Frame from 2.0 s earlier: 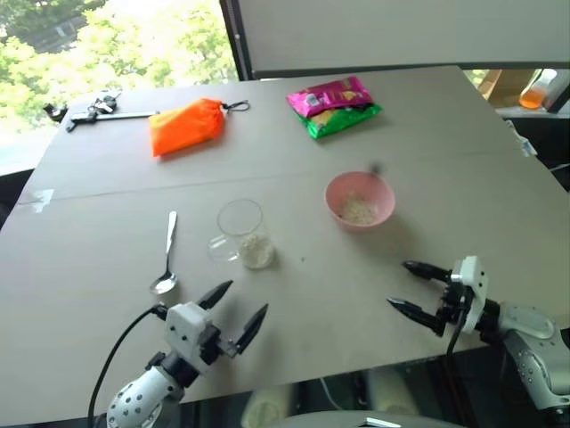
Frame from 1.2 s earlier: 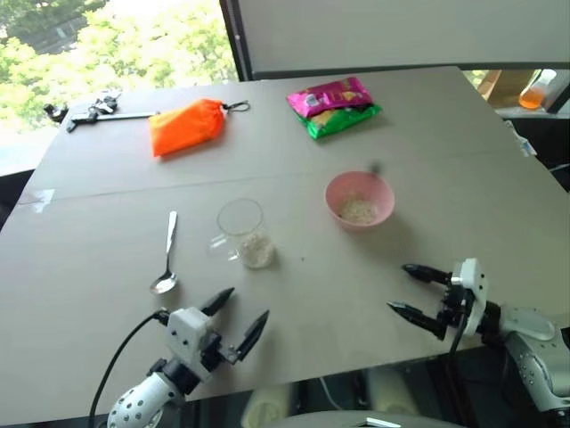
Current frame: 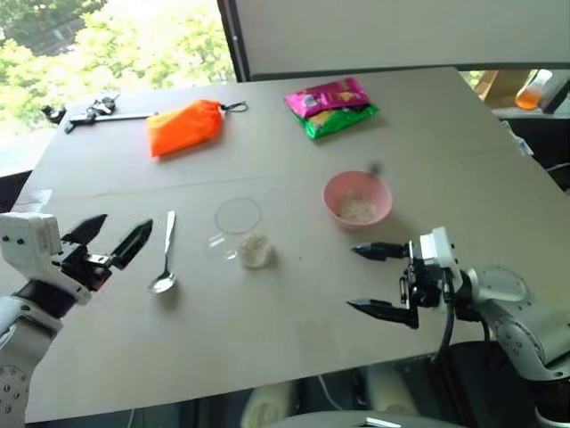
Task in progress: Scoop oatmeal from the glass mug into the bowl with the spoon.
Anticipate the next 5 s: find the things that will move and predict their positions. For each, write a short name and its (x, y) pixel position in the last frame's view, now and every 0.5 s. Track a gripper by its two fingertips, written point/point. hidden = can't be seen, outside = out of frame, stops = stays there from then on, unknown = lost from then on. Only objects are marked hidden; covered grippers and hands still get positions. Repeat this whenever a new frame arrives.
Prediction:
metal spoon: (167, 256) (162, 258) (152, 263) (143, 302) (222, 317) (232, 337) (241, 356) (290, 305) (305, 292) (304, 295) (307, 299)
glass mug with oatmeal: (244, 235) (243, 235) (239, 235) (237, 237) (263, 246) (266, 247) stops
left gripper: (107, 214)/(152, 219) (140, 242)/(171, 245) (155, 257)/(161, 259) (144, 297)/(151, 297) (222, 306)/(228, 309) (234, 325)/(240, 329) (246, 344)/(251, 350) (291, 298)/(295, 303) (305, 285)/(308, 290) (306, 287)/(309, 292) (296, 280)/(307, 295)
right gripper: (351, 249)/(346, 301) (348, 246)/(340, 298) (348, 245)/(339, 297) (342, 245)/(335, 298) (339, 246)/(332, 294) (340, 261)/(333, 306) (341, 276)/(333, 317) (341, 261)/(327, 284) (334, 259)/(327, 265) (335, 258)/(329, 263) (339, 260)/(333, 266)

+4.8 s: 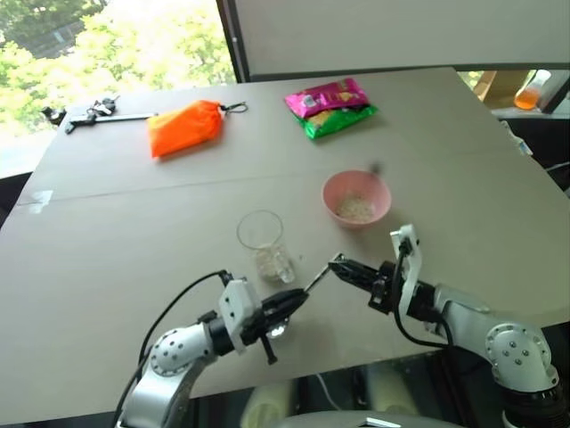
metal spoon: (303, 297) (312, 301) (323, 300) (334, 296) (335, 295) (336, 293) (337, 292) stops
glass mug with oatmeal: (266, 247) (269, 242) (273, 237) (277, 232) (267, 223) (259, 215) (257, 211) (257, 210) (257, 210) (258, 210) (254, 206)
left gripper: (305, 289)/(308, 294) (283, 267)/(305, 296) (286, 257)/(314, 292) (300, 252)/(329, 286) (284, 241)/(314, 271) (275, 228)/(307, 257) (281, 219)/(312, 247) (291, 219)/(318, 245) (295, 222)/(316, 243) (276, 225)/(293, 240) (257, 225)/(274, 237)
right gripper: (334, 259)/(329, 264) (346, 263)/(340, 269) (359, 264)/(353, 269) (373, 262)/(367, 267) (374, 261)/(368, 266) (375, 259)/(370, 264) (376, 257)/(370, 263) (376, 256)/(370, 262) (375, 254)/(370, 259) (373, 252)/(368, 258) (371, 251)/(366, 257)

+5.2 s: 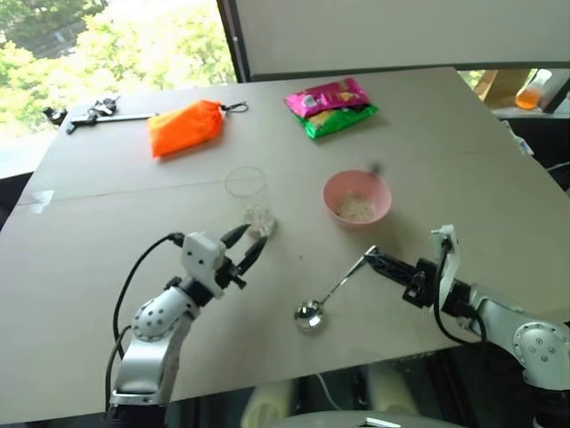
metal spoon: (332, 290) (330, 291) (330, 292) (330, 290) (342, 261) (346, 236) (346, 237) (346, 238) stops
glass mug with oatmeal: (251, 204) (250, 203) (250, 203) (248, 202) (239, 199) (229, 197) (227, 198) stops
left gripper: (250, 224)/(267, 236) (235, 229)/(253, 241) (291, 239)/(305, 255) (289, 211)/(306, 220) (248, 212)/(268, 218) (213, 209)/(234, 214) (192, 205)/(214, 208) (181, 200)/(205, 203) (179, 197)/(203, 201) (182, 198)/(199, 200) (183, 196)/(196, 199)
right gripper: (370, 251)/(365, 257) (368, 252)/(363, 258) (368, 253)/(362, 259) (367, 252)/(362, 258) (381, 226)/(376, 232) (389, 205)/(384, 210) (388, 205)/(384, 210) (387, 206)/(383, 212) (387, 208)/(382, 213) stops

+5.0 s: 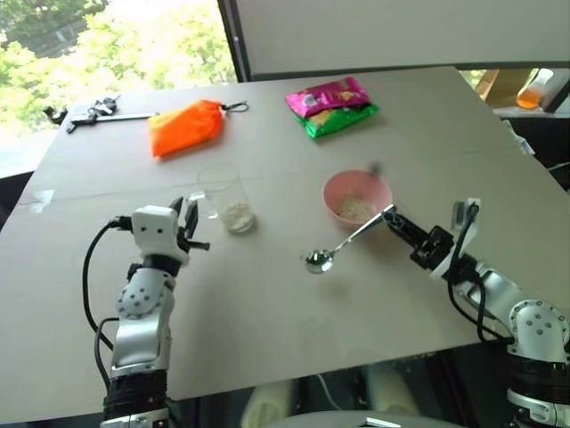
metal spoon: (346, 242) (346, 238) (346, 221) (318, 136) (301, 183) (290, 199) (293, 197) (308, 173) (321, 160) (333, 150) (361, 124)
glass mug with oatmeal: (224, 198) (224, 199) (225, 200) (271, 210) (283, 209) (289, 206) (291, 204) (286, 204) (288, 201) (293, 199) (289, 195)
left gripper: (183, 196)/(196, 199) (187, 191)/(196, 193) (191, 187)/(199, 189) (242, 191)/(248, 195) (260, 184)/(265, 187) (267, 175)/(271, 180) (270, 172)/(274, 177) (263, 175)/(267, 179) (263, 177)/(267, 180) (265, 177)/(271, 180) (260, 174)/(265, 177)
right gripper: (387, 211)/(383, 217) (387, 206)/(383, 212) (387, 189)/(382, 194) (361, 88)/(355, 95) (319, 147)/(315, 153) (297, 172)/(295, 178) (312, 165)/(308, 169) (338, 136)/(333, 142) (359, 121)/(353, 127) (375, 109)/(370, 115) (409, 86)/(403, 93)

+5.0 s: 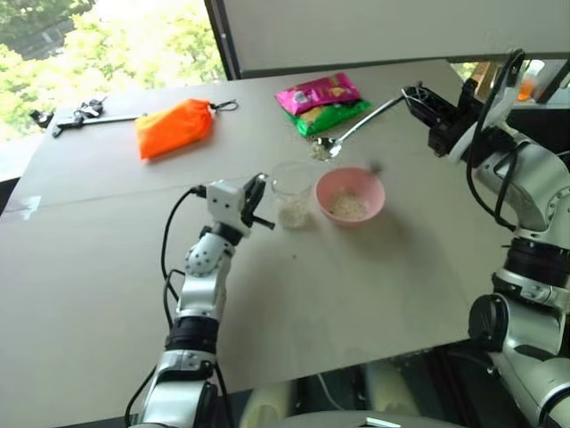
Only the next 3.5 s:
metal spoon: (361, 124) (370, 173) (354, 145) (297, 115) (284, 164) (275, 187) (280, 184) (281, 186)
glass mug with oatmeal: (289, 195) (271, 193) (271, 193) (271, 193) (269, 193) (267, 192) (272, 193) (273, 193)
left gripper: (260, 174)/(265, 177) (242, 174)/(248, 177) (242, 174)/(248, 177) (242, 174)/(248, 177) (238, 177)/(245, 179) (236, 185)/(253, 192) (232, 185)/(260, 195) (226, 228)/(254, 239)
right gripper: (409, 86)/(403, 93) (394, 138)/(389, 144) (362, 112)/(357, 119) (326, 66)/(321, 72) (335, 69)/(324, 72) (363, 76)/(333, 77) (363, 84)/(335, 87) (376, 188)/(357, 206)

